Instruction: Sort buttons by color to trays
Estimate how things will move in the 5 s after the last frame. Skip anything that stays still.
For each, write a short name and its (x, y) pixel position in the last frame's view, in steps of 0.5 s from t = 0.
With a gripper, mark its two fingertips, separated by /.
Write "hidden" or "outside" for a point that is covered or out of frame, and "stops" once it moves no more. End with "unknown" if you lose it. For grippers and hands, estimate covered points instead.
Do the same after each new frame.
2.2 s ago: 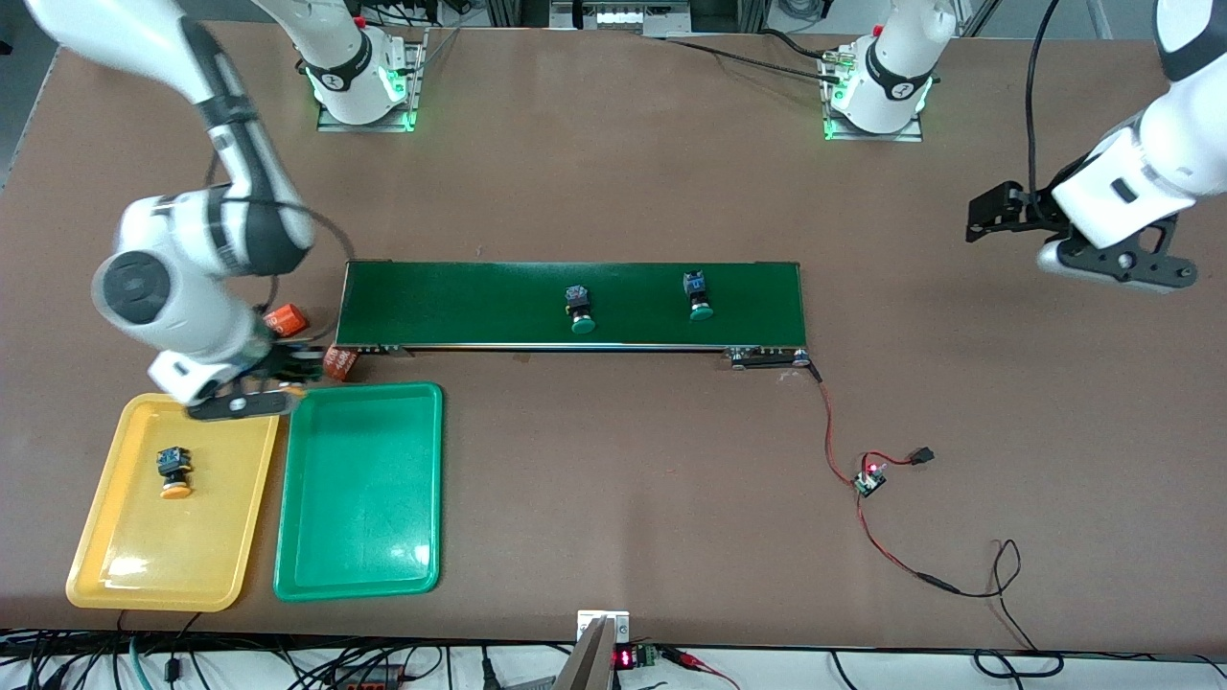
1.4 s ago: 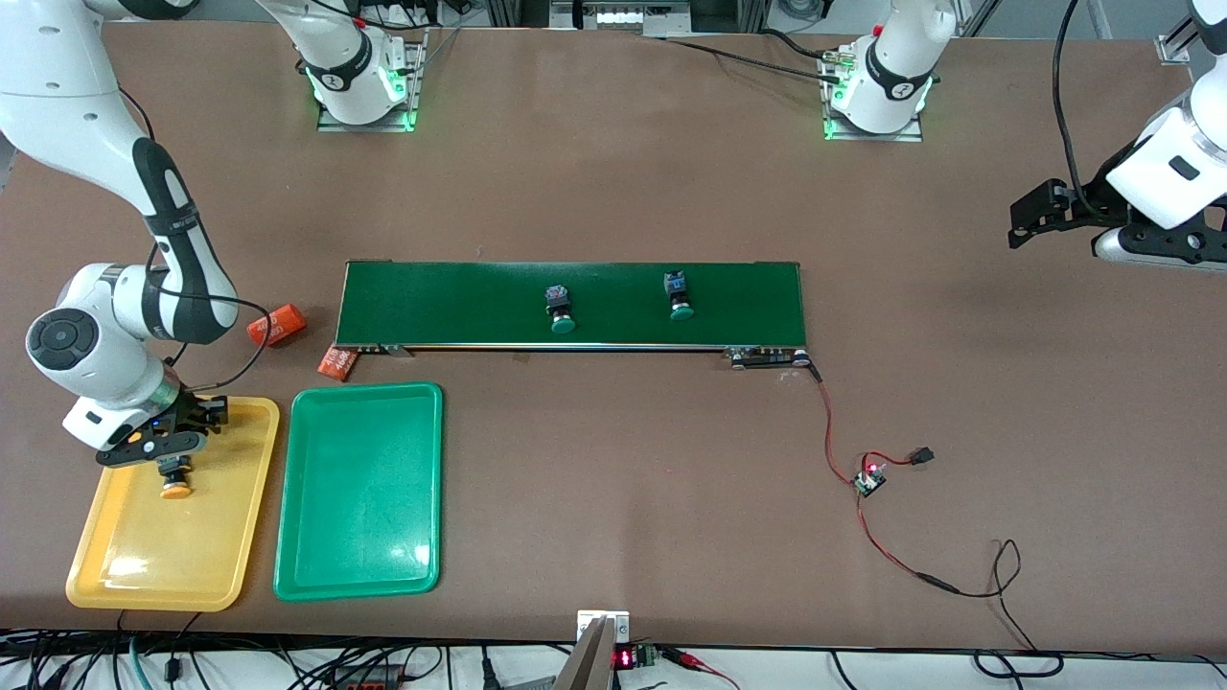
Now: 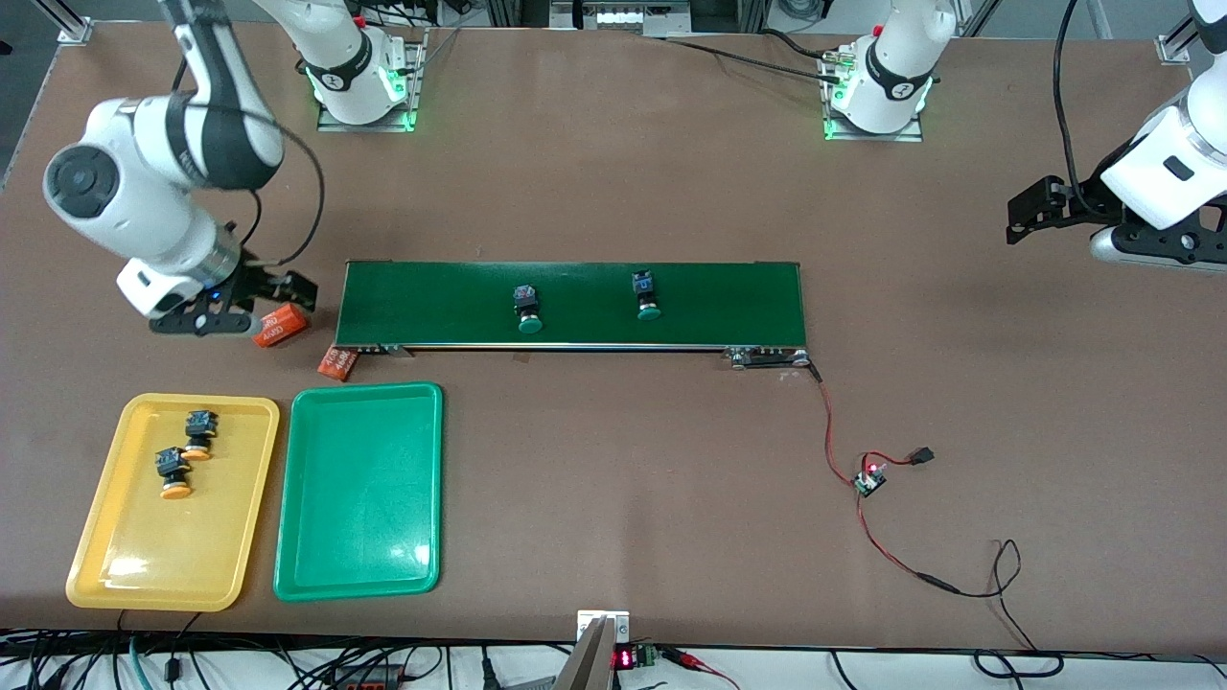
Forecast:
green push button: (527, 309) (515, 309) (504, 309) (493, 309) (482, 309) (472, 309) (461, 309) (436, 319) (374, 371) (331, 421) (331, 442)
green push button: (646, 295) (634, 295) (623, 295) (612, 295) (601, 295) (589, 295) (578, 295) (568, 295) (557, 295) (546, 295) (535, 295)
robot's right gripper: (253, 307)/(309, 307) (344, 276)/(400, 274) (417, 279)/(470, 275) (435, 283)/(487, 279) (436, 292)/(487, 287) (433, 310)/(484, 306) (444, 321)/(475, 318) (434, 328)/(456, 327) (355, 371)/(381, 370) (323, 438)/(347, 437) (309, 455)/(332, 454)

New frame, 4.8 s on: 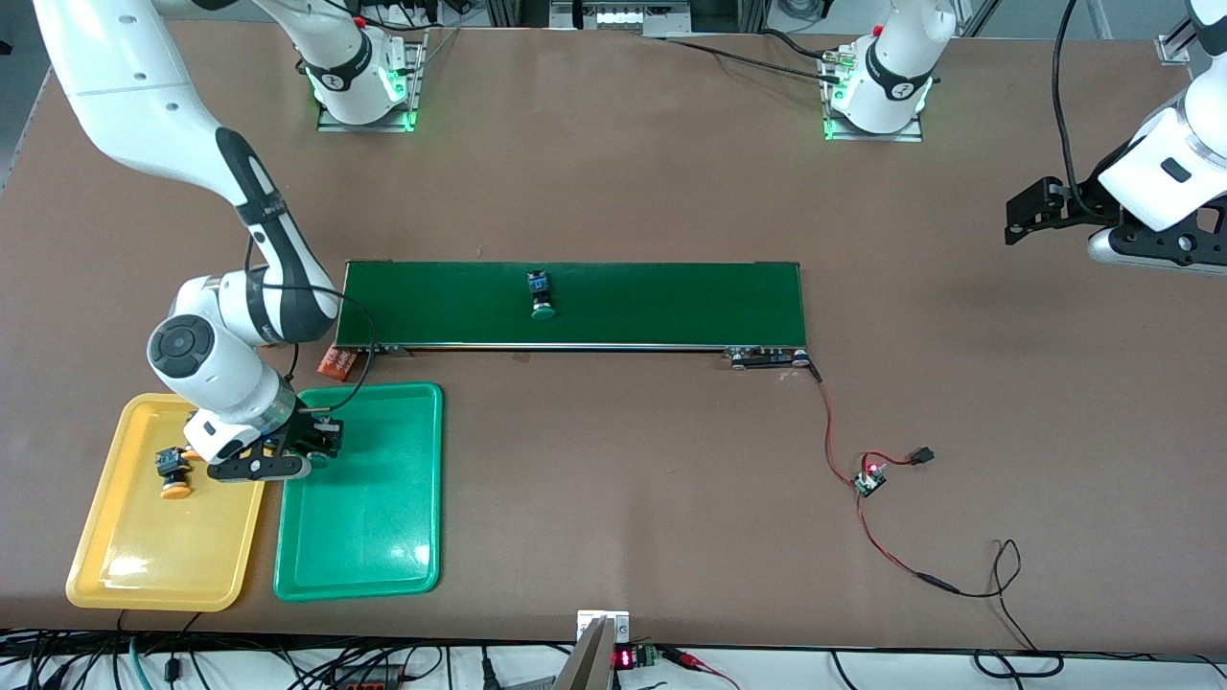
green push button: (541, 295) (528, 295) (516, 295) (505, 295) (494, 295) (482, 295) (470, 296) (455, 300) (432, 317) (372, 383) (382, 418)
robot's right gripper: (309, 454)/(332, 453) (301, 455)/(339, 453) (295, 421)/(349, 422) (355, 324)/(409, 328) (414, 281)/(468, 281) (431, 283)/(484, 282) (446, 287)/(495, 285) (462, 293)/(485, 292) (428, 316)/(448, 315) (358, 391)/(380, 391) (369, 466)/(388, 465)

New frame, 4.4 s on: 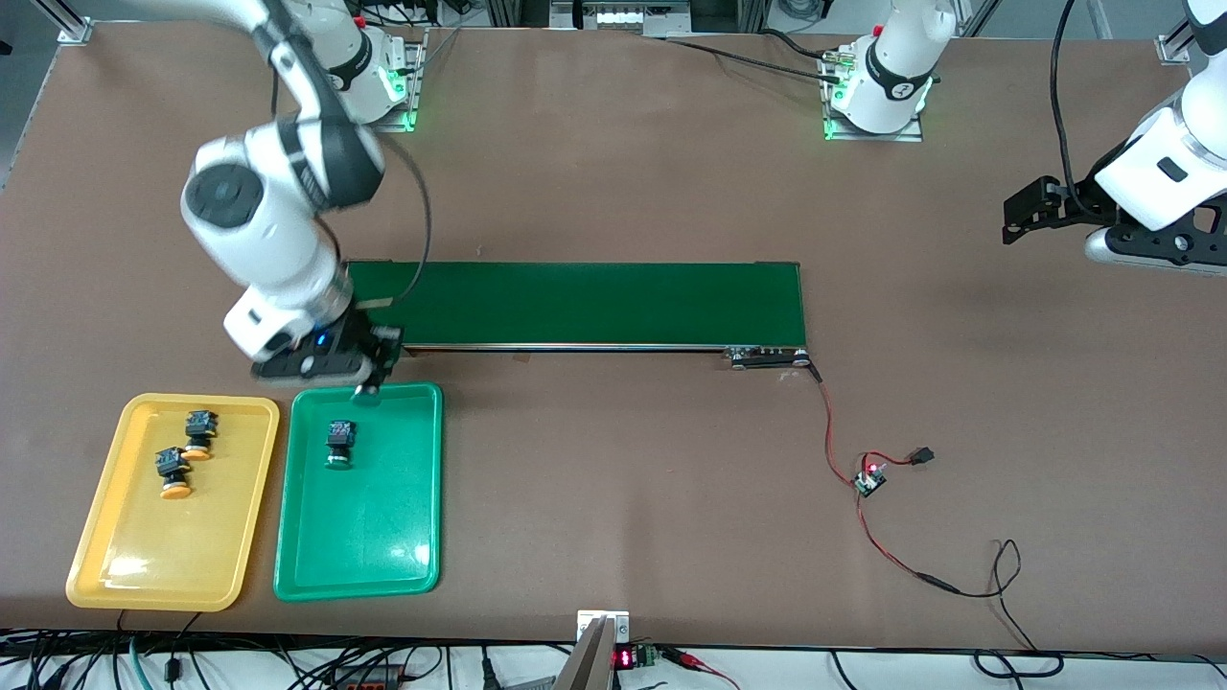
green push button: (370, 378) (381, 413) (391, 448) (397, 462) stops
robot's right gripper: (362, 377)/(384, 376) (367, 459)/(387, 458) (372, 473)/(393, 471) (323, 452)/(378, 449) (207, 324)/(275, 328) (131, 218)/(207, 224) (123, 201)/(196, 207) (109, 186)/(184, 194) (67, 192)/(140, 200) stops

